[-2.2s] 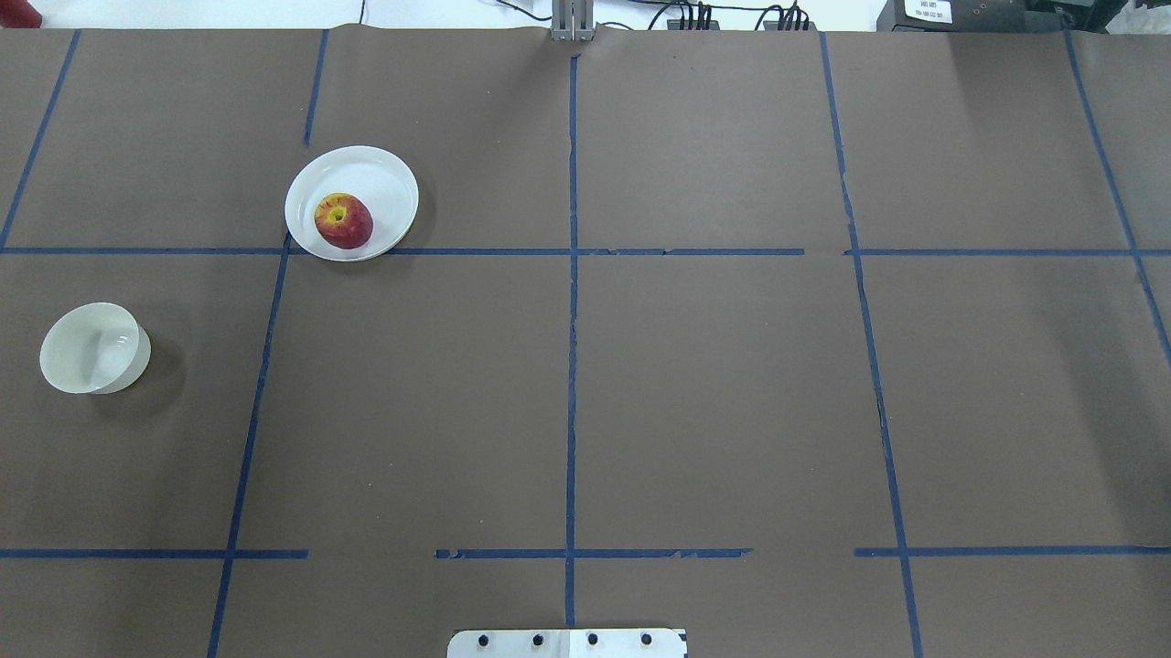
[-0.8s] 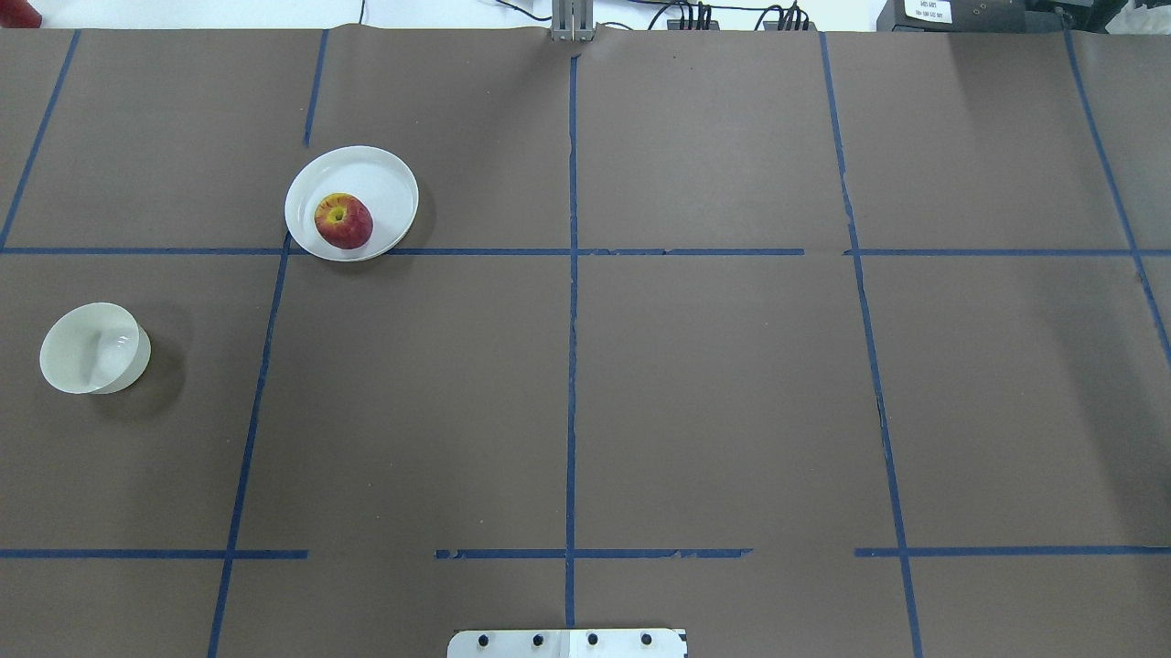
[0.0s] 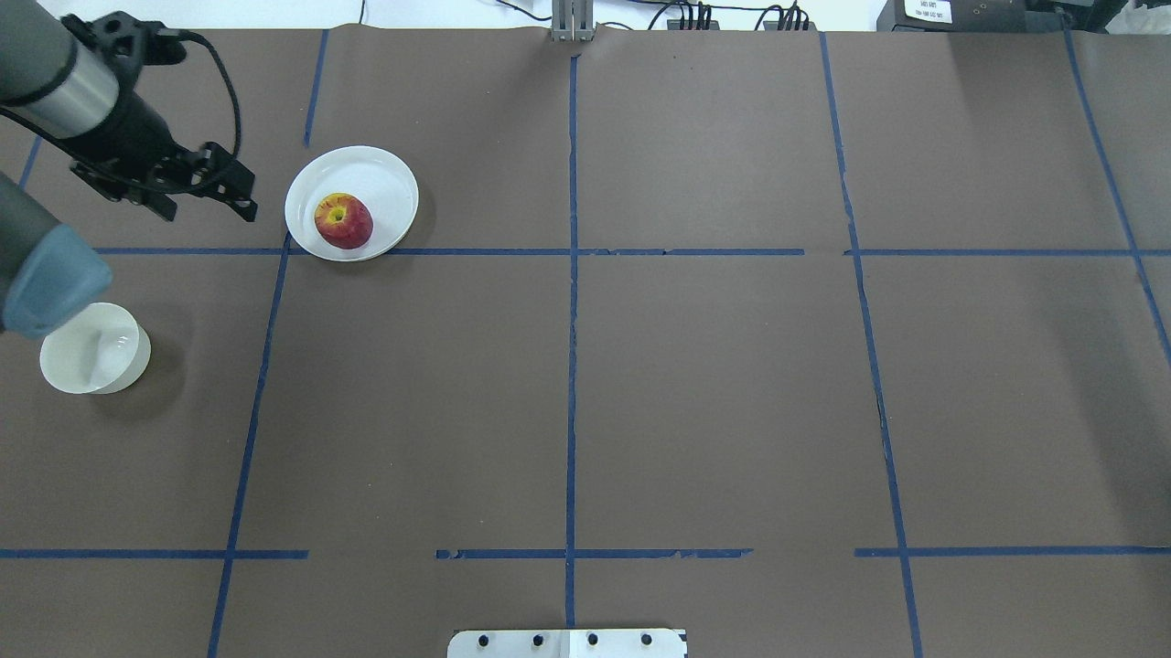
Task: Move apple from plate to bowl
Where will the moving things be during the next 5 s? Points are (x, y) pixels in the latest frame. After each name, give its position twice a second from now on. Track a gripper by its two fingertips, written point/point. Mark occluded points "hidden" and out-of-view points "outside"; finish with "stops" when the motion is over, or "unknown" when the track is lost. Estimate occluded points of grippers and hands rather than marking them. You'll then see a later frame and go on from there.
red apple: (344, 221) (344, 221) (344, 221) (344, 221) (344, 221) (345, 221) (344, 219) (320, 190) (220, 233) (124, 299) (82, 324)
robot's left gripper: (175, 213)/(249, 215) (262, 240)/(334, 238) (287, 220)/(354, 218) (298, 213)/(362, 210) (304, 212)/(366, 209) (311, 214)/(372, 211) (322, 221)/(370, 218) (295, 189)/(344, 186) (202, 225)/(253, 225) (99, 293)/(151, 294) (58, 315)/(111, 318)

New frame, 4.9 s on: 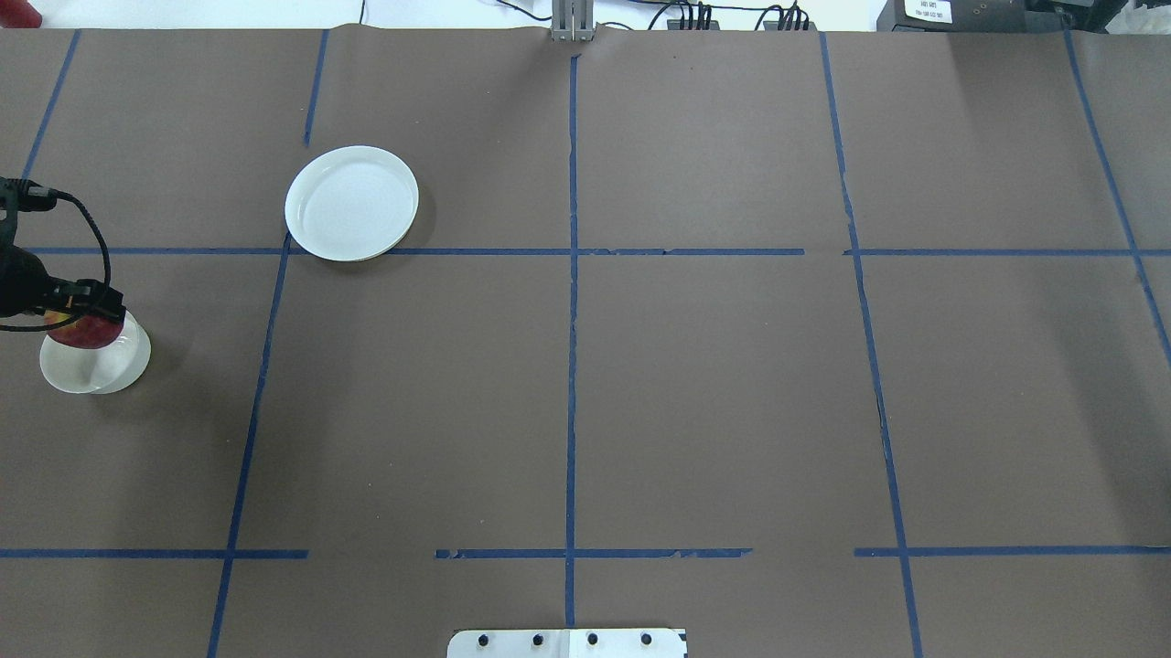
robot's left gripper: (66, 309)/(119, 312) (51, 321)/(105, 326) (44, 324)/(105, 329) (39, 322)/(109, 328) outside/(12, 247) outside outside outside outside outside outside

